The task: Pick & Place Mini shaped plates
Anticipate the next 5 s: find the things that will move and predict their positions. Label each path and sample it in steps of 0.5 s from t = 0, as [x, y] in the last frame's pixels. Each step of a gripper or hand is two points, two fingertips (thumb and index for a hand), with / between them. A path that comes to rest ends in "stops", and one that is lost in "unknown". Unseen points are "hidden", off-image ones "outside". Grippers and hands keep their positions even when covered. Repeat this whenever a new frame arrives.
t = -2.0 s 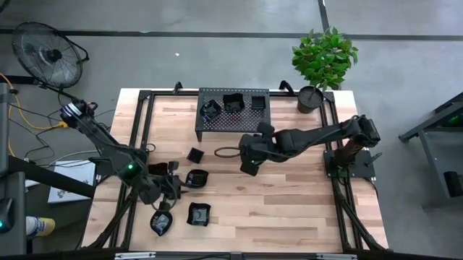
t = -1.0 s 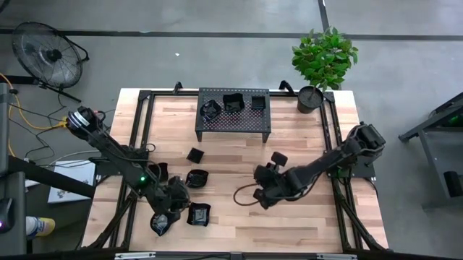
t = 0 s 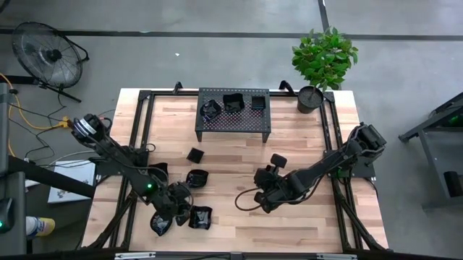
black wavy square plate: [200, 217] [198, 217] [195, 222] [200, 218] [216, 194] [230, 144] [231, 97] [234, 97] [234, 98] [233, 100] [235, 104]
robot's left gripper: [192, 207]/[193, 210] [192, 209]/[193, 212] [192, 211]/[192, 211] [201, 206]/[201, 206] [217, 181]/[217, 181] [228, 124]/[228, 124] [222, 86]/[222, 86] [226, 88]/[226, 88] stops

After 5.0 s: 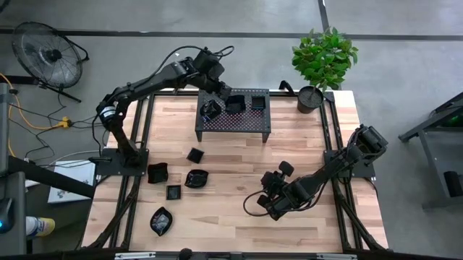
robot's left gripper: [226, 88]/[228, 89] [216, 88]/[217, 91] [191, 120]/[191, 124] [184, 157]/[183, 161] [191, 189]/[190, 193] [193, 189]/[192, 192] [194, 187]/[193, 190] stops

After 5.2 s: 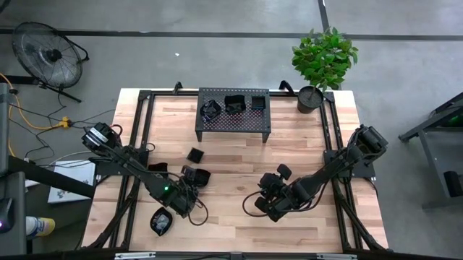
black leaf-shaped plate: [199, 178] [199, 178] [200, 177] [201, 176] [202, 173] [204, 164] [204, 141] [208, 128] [208, 121] [208, 114] [208, 108]
robot's left gripper: [194, 183]/[193, 186] [194, 183]/[193, 186] [194, 184]/[194, 184] [194, 184]/[194, 184] [197, 182]/[197, 182] [196, 173]/[196, 173] [193, 143]/[193, 143] [196, 128]/[196, 128] [196, 105]/[196, 105] [195, 101]/[195, 101] [198, 105]/[198, 105]
robot's right gripper: [258, 184]/[261, 179] [258, 184]/[261, 179] [258, 184]/[261, 179] [258, 184]/[261, 180] [258, 184]/[261, 180] [258, 184]/[261, 180] [258, 184]/[261, 180] [258, 184]/[261, 179] [257, 179]/[259, 175] [255, 171]/[258, 167] [254, 164]/[257, 160]

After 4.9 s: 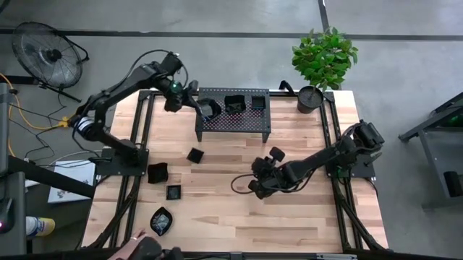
human hand: [147, 250]/[145, 233] [154, 249]/[153, 235] [159, 249]/[159, 238] [157, 251]/[156, 242] outside outside outside outside outside outside outside
robot's left gripper: [197, 106]/[197, 106] [199, 106]/[199, 106] [201, 101]/[201, 101] [201, 97]/[201, 97] [200, 96]/[200, 96] [202, 101]/[202, 101] [209, 112]/[209, 112] [208, 113]/[208, 113] [206, 113]/[207, 114] [205, 110]/[206, 114] [196, 121]/[196, 125]

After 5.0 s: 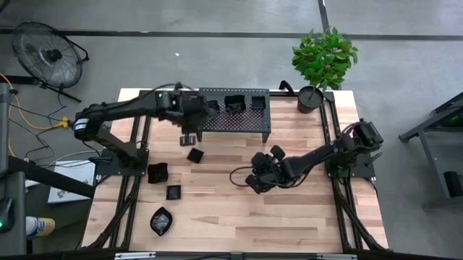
robot's left gripper: [196, 121]/[196, 125] [177, 146]/[177, 150] [163, 167]/[164, 171] [163, 183]/[163, 187] [159, 188]/[158, 192] [156, 190]/[156, 194] [163, 192]/[161, 196] [161, 180]/[160, 184] [160, 177]/[159, 186] stops
robot's right gripper: [253, 163]/[256, 159] [257, 170]/[261, 166] [257, 175]/[261, 171] stops

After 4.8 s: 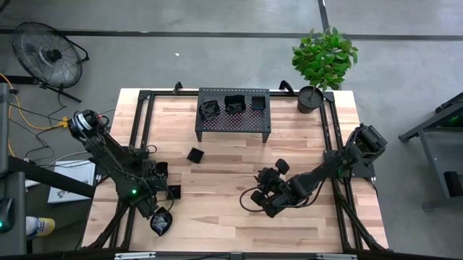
black wavy square plate: [158, 172] [158, 172] [158, 172] [158, 172] [159, 169] [177, 154] [208, 138] [226, 116] [231, 95] stops
human hand: outside outside outside outside outside outside outside outside [182, 258]/[180, 251] [197, 257]/[187, 250] [196, 256]/[185, 247]
robot's left gripper: [158, 174]/[158, 182] [159, 176]/[158, 184] [159, 180]/[159, 183] [160, 180]/[160, 183] [158, 181]/[158, 181] [172, 170]/[172, 170] [202, 146]/[202, 146] [214, 112]/[214, 112] [224, 96]/[224, 96] stops
robot's right gripper: [254, 176]/[258, 171] [254, 175]/[257, 171] [254, 175]/[257, 171] [253, 177]/[257, 173] [254, 177]/[257, 173] [264, 177]/[267, 173] [265, 178]/[268, 174] [263, 179]/[267, 175] [263, 178]/[266, 173] [260, 180]/[263, 176] [259, 181]/[262, 177]

